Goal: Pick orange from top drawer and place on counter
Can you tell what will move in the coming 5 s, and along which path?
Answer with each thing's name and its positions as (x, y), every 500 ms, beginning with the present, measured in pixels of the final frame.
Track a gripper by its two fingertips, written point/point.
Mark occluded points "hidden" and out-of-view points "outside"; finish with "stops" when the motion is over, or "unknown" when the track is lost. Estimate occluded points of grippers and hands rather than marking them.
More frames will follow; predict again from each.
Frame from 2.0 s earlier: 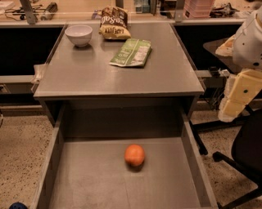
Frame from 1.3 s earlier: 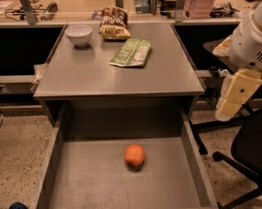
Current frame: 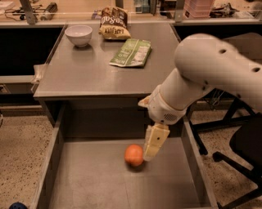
orange: (135, 155) (135, 155) (135, 155) (135, 155) (135, 155) (135, 155) (135, 155) (134, 156) (133, 160) (128, 156) (128, 155)
robot gripper: (147, 158)/(139, 104) (136, 172)/(129, 117) (133, 180)/(124, 126) (132, 181)/(124, 129) (130, 178)/(124, 129) (132, 177)/(129, 131) (137, 176)/(137, 132) (133, 168)/(135, 139) (130, 151)/(129, 146) (131, 154)/(132, 139) (132, 162)/(136, 130)

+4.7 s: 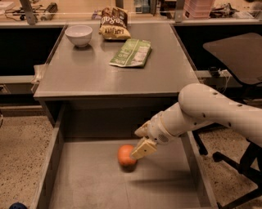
orange: (127, 155) (128, 155) (129, 156) (129, 156) (129, 156) (127, 157) (124, 158) (122, 154) (127, 141) (132, 140) (136, 139)
robot gripper: (132, 157)/(136, 133) (132, 165)/(136, 128) (132, 173)/(137, 124) (132, 177)/(132, 128) (132, 181)/(128, 133) (126, 177)/(124, 144) (122, 173)/(120, 147) (121, 169)/(117, 144) (126, 157)/(120, 130) (132, 158)/(123, 129) (137, 158)/(126, 128)

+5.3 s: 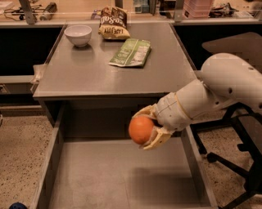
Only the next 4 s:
orange: (142, 130) (154, 105) (158, 97) (158, 85) (164, 73) (167, 71) (163, 71) stops
robot gripper: (141, 148)/(132, 118) (150, 122)/(147, 94) (153, 113)/(152, 86) (152, 100)/(152, 74) (159, 88)/(159, 62) (159, 84)/(163, 62) (154, 83)/(161, 62) (153, 83)/(161, 61) (152, 85)/(161, 60)

